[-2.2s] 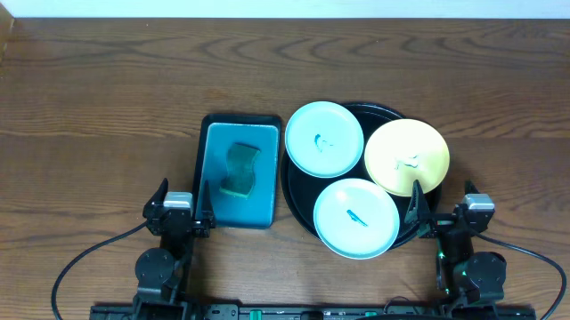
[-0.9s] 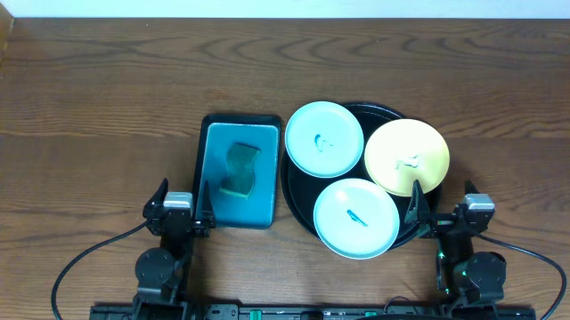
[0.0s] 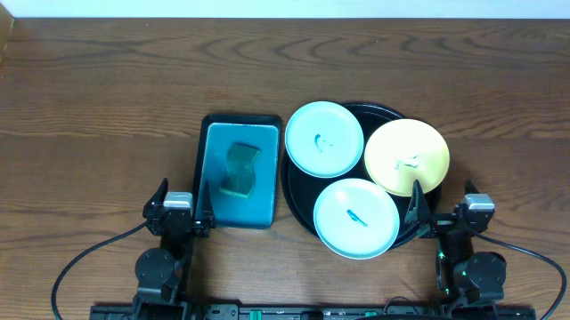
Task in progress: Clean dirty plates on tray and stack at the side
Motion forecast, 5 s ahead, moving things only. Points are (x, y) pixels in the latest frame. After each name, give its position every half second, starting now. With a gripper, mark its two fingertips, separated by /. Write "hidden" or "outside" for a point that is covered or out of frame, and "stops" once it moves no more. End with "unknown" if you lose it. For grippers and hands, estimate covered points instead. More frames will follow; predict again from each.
robot's left gripper: (167, 181)/(204, 183) (167, 181)/(204, 183) (167, 181)/(204, 183) (167, 181)/(204, 183) (167, 182)/(204, 183) (171, 192)/(205, 190) (176, 183)/(211, 181) (182, 186)/(217, 184) (183, 181)/(218, 180) (190, 152)/(223, 150) (218, 160)/(246, 161)
robot's right gripper: (417, 181)/(464, 182) (417, 181)/(464, 182) (417, 181)/(464, 182) (417, 181)/(464, 182) (417, 181)/(464, 182) (415, 188)/(460, 191) (408, 190)/(452, 196) (397, 194)/(441, 199) (393, 196)/(435, 201) stops

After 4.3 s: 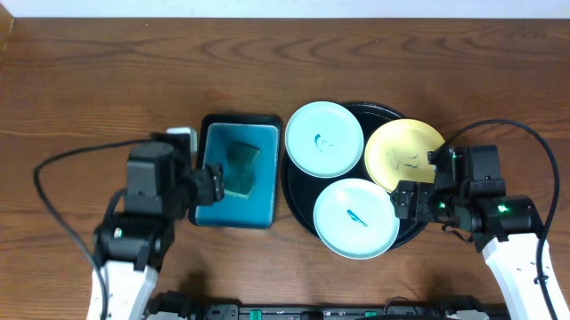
robot's left gripper: (185, 166)/(220, 165) (208, 154)/(237, 154) (225, 167)/(248, 169) (232, 168)/(246, 169) (231, 168)/(247, 168) (231, 162)/(248, 163) (233, 164)/(250, 166) (231, 167)/(248, 169) (233, 167)/(249, 168) (240, 169)/(243, 169) (237, 169)/(240, 169)

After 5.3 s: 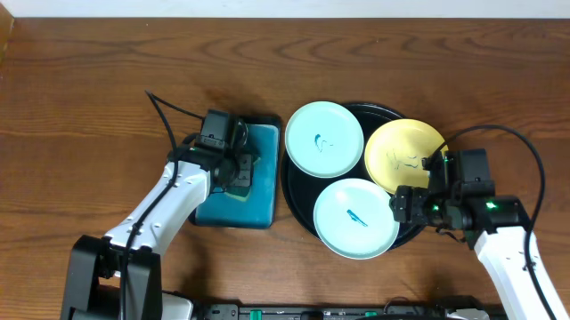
green and yellow sponge: (241, 174) (243, 173) (244, 172) (246, 168) (253, 155) (252, 138) (247, 124) (247, 130) (262, 139) (283, 143) (305, 148)
light blue plate: (356, 219) (354, 213) (351, 207) (349, 203) stops
pale mint plate: (324, 140) (326, 135) (329, 130) (331, 126) stops
robot's left gripper: (239, 171)/(241, 171) (239, 171)/(241, 171) (239, 171)/(242, 172) (242, 166)/(245, 166) (248, 150)/(250, 150) (248, 135)/(250, 135) (238, 117)/(240, 118) (242, 123)/(243, 123) (227, 152)/(230, 153) (230, 163)/(232, 164) (299, 157)/(301, 158)
robot's right gripper: (392, 202)/(428, 207) (387, 205)/(404, 209) (389, 213)/(389, 213) (387, 201)/(387, 201) stops

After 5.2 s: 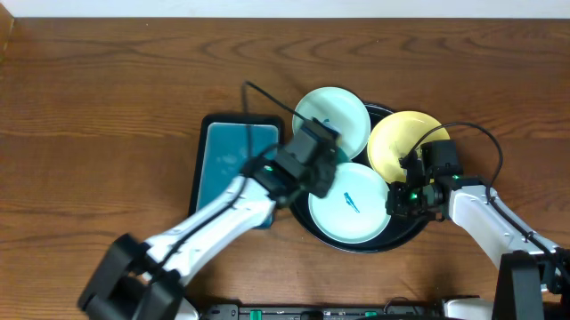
green and yellow sponge: (330, 165) (362, 188) (353, 187) (362, 207) (356, 194) (340, 158) (325, 146) (310, 166) (304, 173) (304, 174) (318, 176)
light blue plate: (349, 203) (351, 204) (349, 204) (350, 205) (350, 205) (350, 204) (350, 203) (353, 200) (369, 191) (370, 198) (358, 210)
robot's left gripper: (326, 167)/(328, 169) (358, 205)/(360, 207) (334, 191)/(336, 192) (350, 206)/(352, 207) (346, 203)/(349, 204) (326, 148)/(329, 149) (315, 161)/(317, 162) (298, 169)/(300, 170) (298, 169)/(300, 170) (298, 169)/(301, 170) (316, 172)/(319, 173)
robot's right gripper: (387, 205)/(387, 205) (388, 207)/(388, 207) (387, 207)/(387, 207) (388, 207)/(388, 207) (388, 208)/(388, 208) (384, 207)/(390, 209) (385, 211)/(385, 211) (384, 207)/(384, 207) (412, 193)/(412, 193) (410, 204)/(410, 204) (397, 221)/(397, 221)

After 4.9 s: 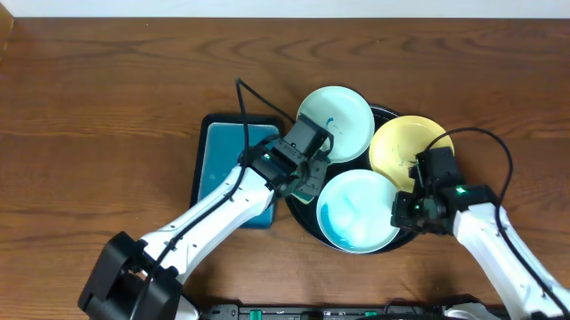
green and yellow sponge: (312, 177) (346, 174) (354, 198) (338, 191) (346, 198) (332, 188) (340, 196) (336, 196) (298, 171) (293, 166) (307, 173)
light blue plate: (359, 211) (352, 209) (348, 205) (346, 203) (346, 202) (344, 201) stops
robot's left gripper: (310, 171)/(312, 172) (342, 181)/(344, 182) (350, 199)/(352, 200) (324, 186)/(326, 187) (349, 208)/(352, 208) (330, 189)/(333, 190) (332, 193)/(335, 193) (338, 206)/(340, 206) (290, 161)/(292, 161) (280, 161)/(283, 161) (318, 169)/(320, 170)
robot's right gripper: (399, 218)/(399, 218) (388, 220)/(388, 220) (384, 217)/(384, 217) (381, 217)/(381, 217) (381, 217)/(381, 217) (381, 217)/(381, 217) (379, 217)/(379, 217) (376, 215)/(381, 217) (379, 215)/(379, 215) stops

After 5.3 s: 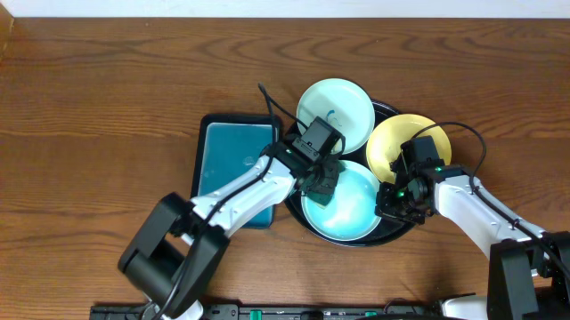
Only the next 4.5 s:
green and yellow sponge: (323, 181) (335, 191) (345, 201) (346, 197) (343, 189) (352, 197) (336, 189) (310, 181) (284, 181) (266, 172)
robot's left gripper: (324, 179)/(326, 179) (337, 191)/(339, 191) (353, 211)/(355, 212) (326, 164)/(328, 165) (332, 184)/(334, 185) (361, 204)/(363, 205) (347, 186)/(350, 188) (310, 182)/(312, 183) (284, 176)/(286, 177) (263, 167)/(266, 167)
robot's right gripper: (379, 212)/(379, 212) (380, 212)/(380, 212) (381, 212)/(381, 212) (381, 212)/(381, 212) (381, 212)/(381, 212) (381, 213)/(381, 213) (381, 213)/(381, 213) (379, 212)/(381, 213) (376, 212)/(376, 212) (381, 200)/(381, 200)

